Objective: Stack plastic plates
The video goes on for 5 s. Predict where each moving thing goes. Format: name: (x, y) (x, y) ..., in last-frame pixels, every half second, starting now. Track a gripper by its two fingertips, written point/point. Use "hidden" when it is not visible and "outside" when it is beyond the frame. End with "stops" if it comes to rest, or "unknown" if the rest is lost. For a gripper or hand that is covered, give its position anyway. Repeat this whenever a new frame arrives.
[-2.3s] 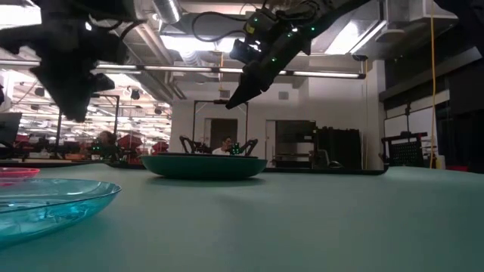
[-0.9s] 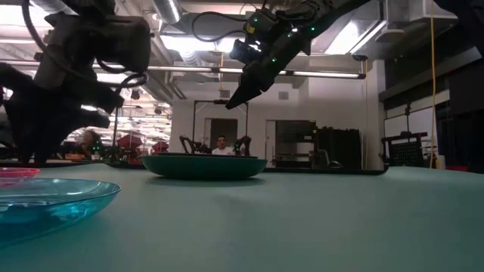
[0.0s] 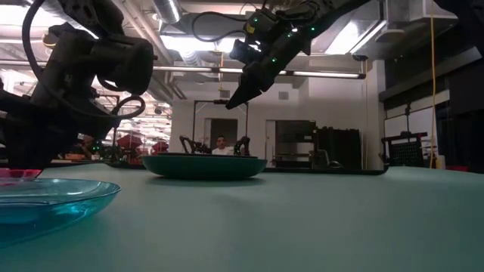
pink translucent plastic plate: (15, 176) (25, 173) (35, 171) (92, 149) (153, 128) (217, 113) (221, 117) (216, 128) (211, 139) (206, 147) (203, 153)
robot's left gripper: (28, 177)/(15, 177) (21, 177)/(20, 177) (46, 168)/(46, 168) (111, 137)/(111, 137) (160, 119)/(160, 119) (200, 113)/(200, 113) (196, 117)/(196, 117) (179, 140)/(179, 140) (182, 142)/(182, 142) (181, 143)/(183, 141) (181, 143)/(185, 139)
robot's right gripper: (228, 107)/(228, 107) (235, 98)/(235, 99) (258, 61)/(256, 62) (276, 53)/(272, 53) (289, 77)/(284, 77) (282, 66)/(276, 66) stops

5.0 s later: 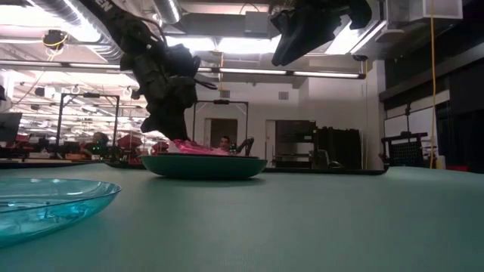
robot's left gripper: (181, 143)/(185, 139) (181, 144)/(185, 140) (184, 137)/(187, 132) (182, 133)/(183, 126) (141, 133)/(140, 124) (110, 127)/(106, 115) (67, 125)/(59, 113) (47, 131)/(36, 121) (49, 157)/(39, 149) (43, 170)/(32, 163) (13, 207)/outside

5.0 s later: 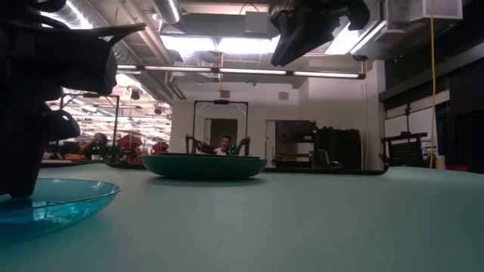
blue translucent plastic plate: (42, 207) (42, 207) (39, 202) (52, 204) (90, 203) (145, 184) (214, 161) (240, 132) (235, 133) (214, 150) (209, 153)
robot's left gripper: (13, 207)/outside (11, 205)/outside outside (31, 197)/(31, 197) (111, 181)/(111, 181) (163, 174)/(163, 174) (204, 153)/(204, 153) (237, 119)/(237, 119) (216, 132)/(216, 132) (196, 146)/(196, 146) (194, 148)/(194, 148)

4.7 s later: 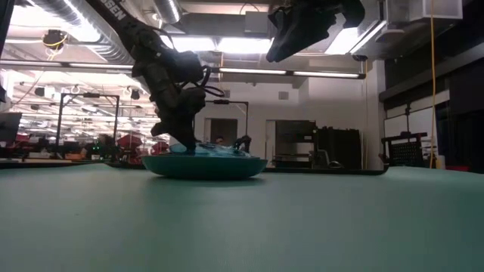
robot's left gripper: (193, 148)/(193, 148) (194, 148)/(194, 148) (190, 150)/(195, 147) (197, 104)/(199, 101) (194, 38)/(194, 37) outside outside outside outside (99, 4)/(99, 4) (98, 20)/(98, 20)
robot's right gripper: (275, 60)/(270, 61) (275, 60)/(270, 61) (275, 60)/(270, 61) (277, 62)/(272, 62) (277, 62)/(271, 62) (276, 61)/(271, 61) (273, 58)/(268, 59) (269, 52)/(268, 52) outside (326, 1)/(325, 1) (356, 25)/(356, 25)

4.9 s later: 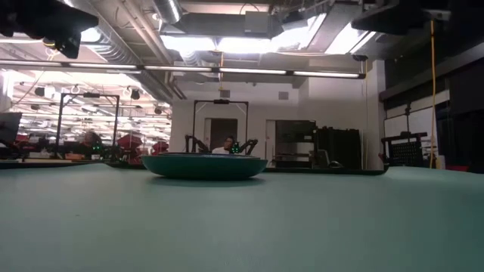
robot's left gripper: (98, 20)/(98, 20) (101, 29)/(101, 29) (105, 60)/(105, 60) (109, 67)/(109, 67) (120, 70)/(120, 70) (127, 78)/(127, 78) (129, 82)/(129, 82) stops
robot's right gripper: (351, 23)/(351, 23) (374, 42)/(374, 42) (380, 59)/(380, 59) (380, 65)/(380, 65) (383, 85)/(383, 85) (385, 96)/(385, 96) (382, 103)/(381, 102) (382, 103)/(381, 103) (382, 103)/(382, 103) (403, 89)/(402, 88) (426, 67)/(425, 67)

